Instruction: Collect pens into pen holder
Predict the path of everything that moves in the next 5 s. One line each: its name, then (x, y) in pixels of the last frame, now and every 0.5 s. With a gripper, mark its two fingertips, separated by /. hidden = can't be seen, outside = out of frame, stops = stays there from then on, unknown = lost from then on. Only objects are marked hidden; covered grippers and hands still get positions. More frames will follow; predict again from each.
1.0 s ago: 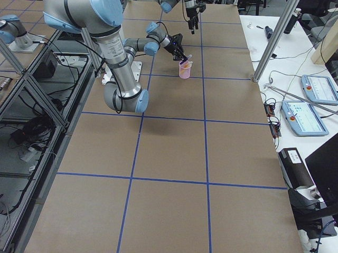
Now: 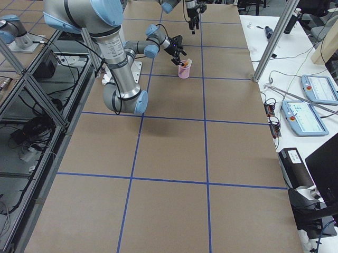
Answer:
robot's left gripper: (198, 30)/(194, 35) (200, 20)/(195, 26) (200, 8)/(196, 12) (197, 3)/(195, 7) (196, 0)/(194, 5) outside/(194, 4) (192, 1)/(192, 5) (192, 0)/(192, 3) outside/(194, 2) stops
robot's right gripper: (186, 57)/(184, 66) (188, 70)/(186, 81) (197, 98)/(197, 110) (205, 135)/(208, 151) (202, 161)/(205, 178) (207, 156)/(211, 173) (203, 152)/(206, 169) (198, 152)/(201, 170) stops

